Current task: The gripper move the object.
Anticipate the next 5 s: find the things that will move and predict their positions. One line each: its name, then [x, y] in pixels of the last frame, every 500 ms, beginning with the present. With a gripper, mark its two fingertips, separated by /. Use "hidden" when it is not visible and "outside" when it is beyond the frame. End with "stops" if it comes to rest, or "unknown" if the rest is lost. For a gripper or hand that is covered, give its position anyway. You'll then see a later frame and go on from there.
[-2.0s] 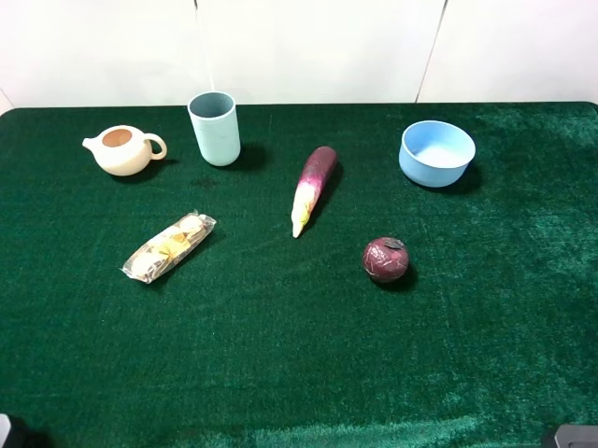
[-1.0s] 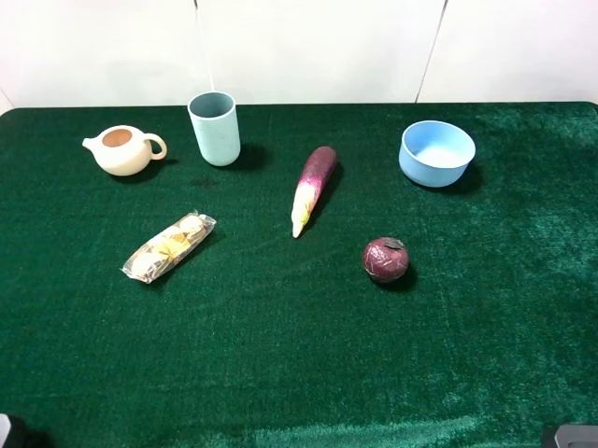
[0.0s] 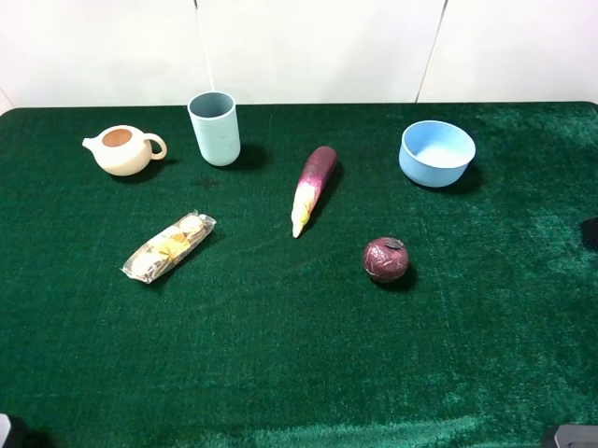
black robot gripper: [583, 239]/[581, 229] [496, 243]/[493, 233] [405, 224]/[400, 216] [346, 183]/[361, 174] [304, 152]/[365, 137] [292, 161]/[353, 150] [300, 177]/[358, 161] [300, 186]/[349, 170] [299, 194]/[340, 180] [304, 199]/[333, 187] [309, 200]/[332, 188]

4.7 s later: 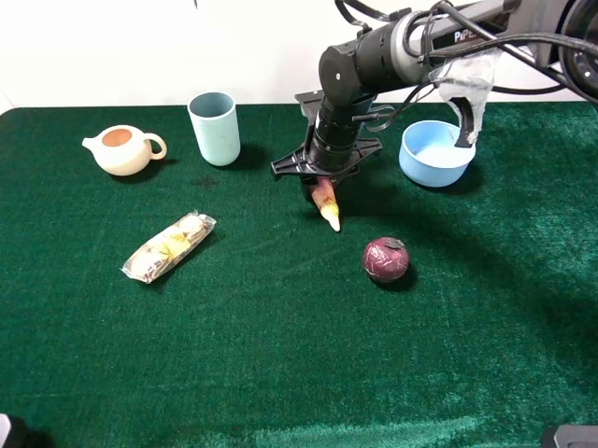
purple and white eggplant: [320, 186] [321, 186] [321, 186] [341, 151] [402, 126] [492, 111] [551, 113] [538, 141] [513, 174] [508, 189] [508, 189]
black robot gripper: [308, 200]/[332, 188] [309, 200]/[332, 188] [309, 200]/[333, 188] [326, 161]/[353, 150] [383, 138]/[414, 126] [470, 125]/[504, 113] [526, 126]/[562, 115] [520, 155]/[551, 145] [497, 187]/[526, 178] [492, 199]/[522, 191] [490, 200]/[521, 191]

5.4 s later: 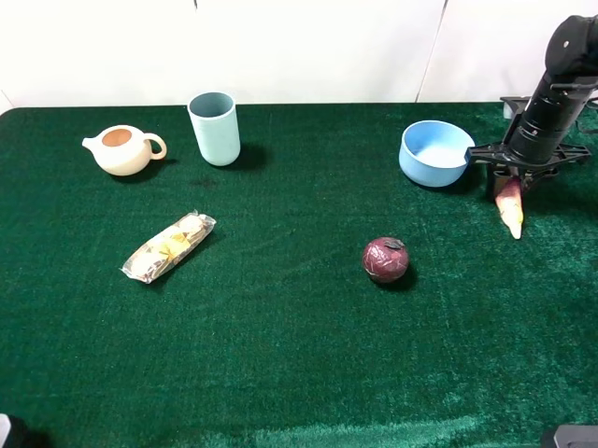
black robot gripper: [490, 200]/[521, 191] [484, 195]/[526, 190] [489, 181]/[535, 177] [500, 165]/[558, 161] [511, 149]/[581, 145] [517, 140]/[594, 135] outside outside outside outside outside

